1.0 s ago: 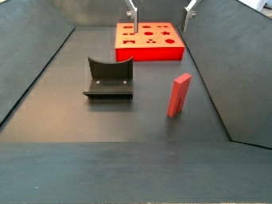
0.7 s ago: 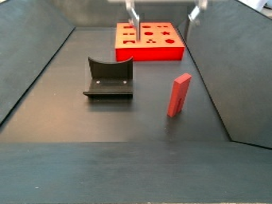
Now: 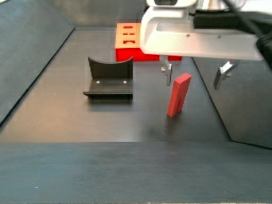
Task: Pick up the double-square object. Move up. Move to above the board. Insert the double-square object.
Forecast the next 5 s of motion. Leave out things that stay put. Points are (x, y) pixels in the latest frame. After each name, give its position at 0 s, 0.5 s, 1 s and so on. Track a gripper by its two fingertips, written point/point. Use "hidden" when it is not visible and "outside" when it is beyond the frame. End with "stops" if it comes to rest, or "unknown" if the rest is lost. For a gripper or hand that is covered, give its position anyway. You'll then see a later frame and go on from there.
red double-square peg: (179, 95) (180, 95) (184, 95) (187, 93) (189, 82) (193, 69) (198, 44) (206, 15) (196, 2) hidden hidden
gripper: (170, 83)/(211, 86) (169, 89)/(192, 92) (176, 89)/(193, 92) (177, 90)/(194, 92) (179, 76)/(198, 78) (182, 63)/(203, 64) (187, 34)/(211, 34) outside outside outside outside

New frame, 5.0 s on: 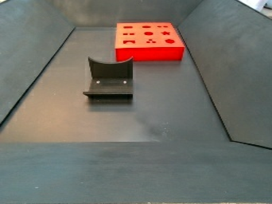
red double-square peg: hidden hidden hidden hidden (131, 3) (127, 9) (129, 16) (128, 20) (130, 18) (128, 19) (130, 20)
gripper: outside outside outside outside outside outside/(130, 2) (125, 10)/(129, 14) (126, 12)/(127, 16) (128, 10)/(129, 14) (126, 11)/(126, 15) (130, 13)/(130, 17)

